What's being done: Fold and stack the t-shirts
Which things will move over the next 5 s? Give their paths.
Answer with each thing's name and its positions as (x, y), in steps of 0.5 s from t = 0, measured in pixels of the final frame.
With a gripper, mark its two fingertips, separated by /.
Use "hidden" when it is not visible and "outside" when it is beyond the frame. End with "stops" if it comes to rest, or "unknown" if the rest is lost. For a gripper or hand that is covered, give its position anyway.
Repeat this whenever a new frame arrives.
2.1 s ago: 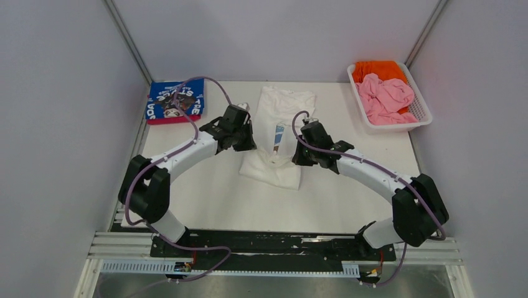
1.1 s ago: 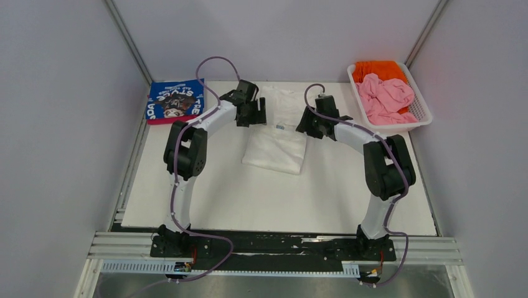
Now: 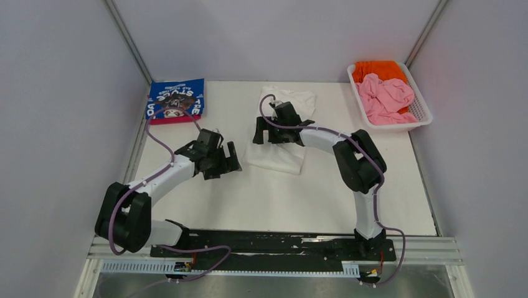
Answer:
white t-shirt: (280, 130) (280, 127) (280, 127) (280, 126) (280, 128) (278, 133) (275, 140) (270, 154) (268, 149) (268, 145) (268, 144)
robot's left gripper: (221, 176)/(241, 169) (220, 178)/(240, 171) (230, 161)/(249, 154) (244, 153)/(253, 151) (249, 159)/(249, 159) (246, 166)/(246, 166) (245, 170)/(245, 170) (242, 191)/(242, 191) (242, 163)/(242, 163) (240, 134)/(240, 134) (242, 126)/(242, 126)
robot's right gripper: (255, 140)/(274, 140) (258, 120)/(277, 119) (265, 113)/(284, 112) (297, 108)/(320, 113) (301, 149)/(320, 157) (296, 165)/(308, 171) (295, 179)/(297, 180) (299, 192)/(299, 192) (298, 161)/(299, 161) (299, 131)/(300, 131) (298, 124)/(299, 124)

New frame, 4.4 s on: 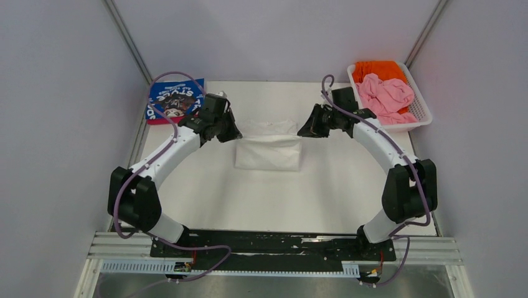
white t-shirt: (268, 146) (268, 144) (267, 141) (267, 141) (267, 146) (268, 170) (268, 171) (268, 171) (269, 164) (242, 136) (210, 108)
robot's left gripper: (240, 136)/(240, 136) (242, 126)/(242, 126) (234, 122)/(252, 115) (243, 121)/(260, 114) (246, 125)/(262, 118) (239, 154)/(258, 148) (225, 165)/(246, 158) (237, 172)/(250, 167) (251, 157)/(251, 157) (221, 118)/(221, 118) (194, 87)/(194, 87)
robot's right gripper: (299, 133)/(300, 134) (298, 124)/(299, 124) (292, 111)/(306, 120) (286, 119)/(301, 128) (279, 114)/(292, 124) (280, 139)/(295, 148) (297, 138)/(317, 146) (319, 154)/(341, 163) (324, 155)/(346, 164) (334, 152)/(357, 162) (335, 155)/(358, 165)

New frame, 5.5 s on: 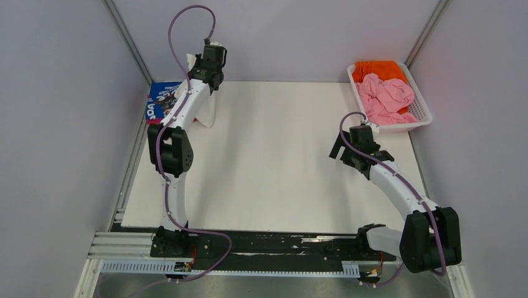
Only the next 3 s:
white t-shirt: (199, 95) (193, 87) (187, 92) (180, 98) (173, 98) (170, 99) (168, 100)
robot's left gripper: (191, 77)/(191, 77) (187, 66)/(187, 66) (171, 74)/(171, 74) (153, 89)/(153, 89) (139, 87)/(160, 87) (155, 95)/(176, 90) (203, 129)/(223, 125)
robot's right gripper: (334, 153)/(357, 162) (335, 152)/(358, 161) (336, 152)/(359, 161) (340, 150)/(364, 160) (340, 146)/(364, 156) (341, 140)/(365, 151) (333, 150)/(355, 160)

